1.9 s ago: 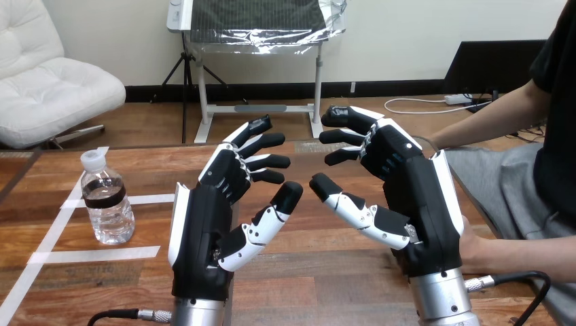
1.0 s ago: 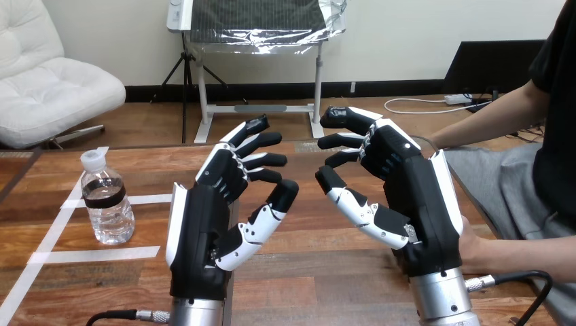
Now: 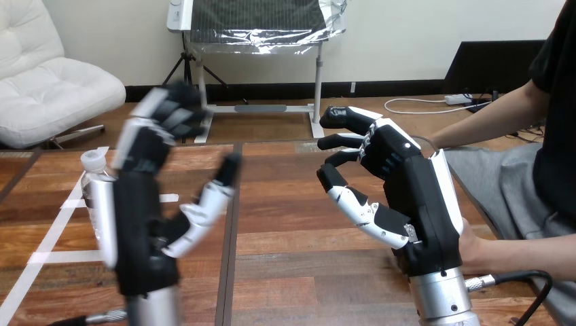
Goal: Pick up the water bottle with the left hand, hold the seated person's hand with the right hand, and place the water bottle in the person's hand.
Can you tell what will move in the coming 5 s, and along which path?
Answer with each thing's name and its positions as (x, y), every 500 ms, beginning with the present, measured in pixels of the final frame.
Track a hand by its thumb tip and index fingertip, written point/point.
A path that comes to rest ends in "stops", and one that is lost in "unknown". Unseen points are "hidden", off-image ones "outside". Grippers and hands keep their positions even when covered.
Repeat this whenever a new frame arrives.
left robot hand: (235, 156)/(187, 86) (212, 148)/(146, 72) (189, 141)/(105, 64) (165, 130)/(62, 53) (146, 122)/(23, 69) (127, 118)/(0, 85) (116, 119)/(0, 84) (121, 125)/(0, 78) (128, 131)/(14, 85) (141, 144)/(43, 99) (147, 152)/(57, 110)

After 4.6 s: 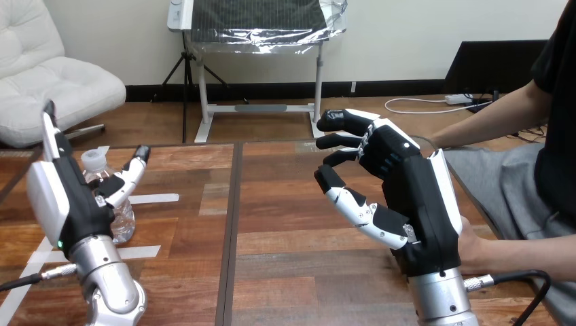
left robot hand: (144, 147)/(49, 102) (148, 153)/(59, 112) (152, 160)/(68, 122) (150, 162)/(69, 127) (149, 170)/(67, 135) (143, 176)/(61, 142) (136, 180)/(56, 149) (135, 180)/(60, 150) (138, 185)/(71, 154) (144, 190)/(81, 161) (147, 186)/(87, 161)

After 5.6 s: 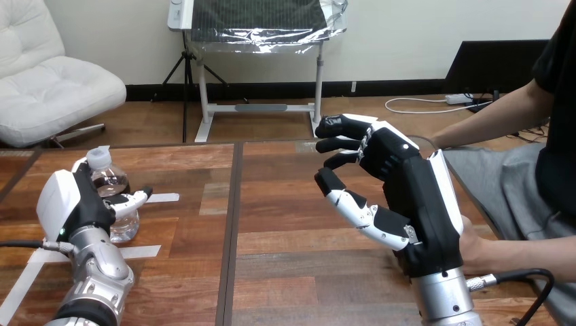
clear plastic water bottle: (112, 195) (111, 195) (113, 196) (117, 199) (121, 201) (121, 202) (122, 202) (124, 200) (133, 193) (145, 183) (158, 169)
left robot hand: (149, 189)/(92, 161) (148, 195)/(93, 164) (145, 194)/(95, 166) (145, 192)/(97, 168) (148, 191)/(99, 169) (148, 192)/(100, 170) (149, 192)/(101, 170) (151, 190)/(103, 168) (161, 183)/(109, 161) (173, 172)/(119, 150) (186, 159)/(132, 135)

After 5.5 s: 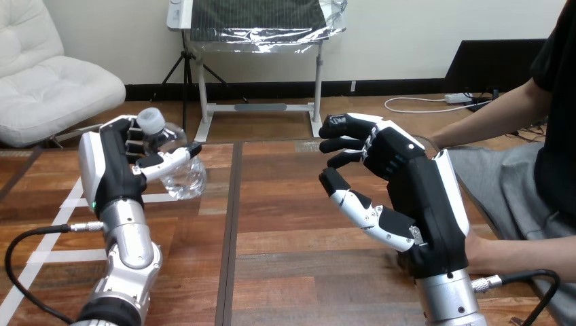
clear plastic water bottle: (172, 155) (185, 153) (193, 151) (199, 151) (202, 148) (205, 149) (209, 150) (211, 150) stops
left robot hand: (199, 146)/(144, 121) (212, 144)/(156, 118) (219, 144)/(163, 116) (226, 144)/(168, 115) (228, 142)/(170, 111) (231, 143)/(174, 111) (236, 144)/(179, 112) stops
right robot hand: (324, 171)/(321, 131) (326, 170)/(325, 127) (334, 173)/(338, 117) (343, 177)/(353, 107) (357, 189)/(363, 113) (382, 204)/(385, 126) (408, 226)/(407, 146) (429, 243)/(423, 163) (446, 254)/(434, 175) (460, 264)/(443, 186) (465, 268)/(445, 192)

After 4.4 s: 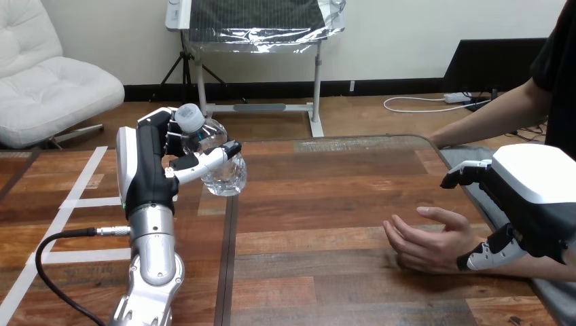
right robot hand: (459, 263)/(443, 185) (464, 267)/(445, 191) (469, 271)/(447, 195) (474, 275)/(452, 199) (482, 277)/(461, 201) (490, 278)/(471, 204) (492, 288)/(475, 213) (495, 292)/(481, 218) (493, 292)/(479, 222) (490, 293)/(477, 226) (488, 294)/(475, 231)

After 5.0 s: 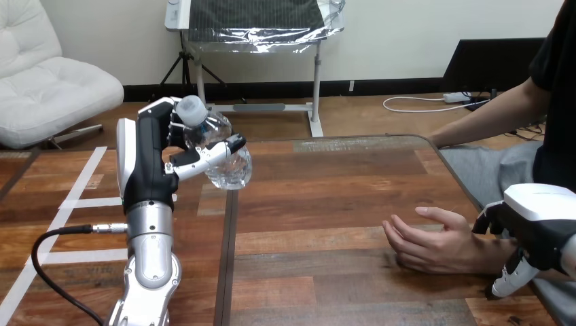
right robot hand: (488, 294)/(475, 231) (487, 291)/(475, 231) (487, 288)/(475, 231) (490, 285)/(478, 229) (496, 282)/(482, 226) (501, 282)/(487, 226) (507, 283)/(493, 228) (505, 279)/(492, 228) stops

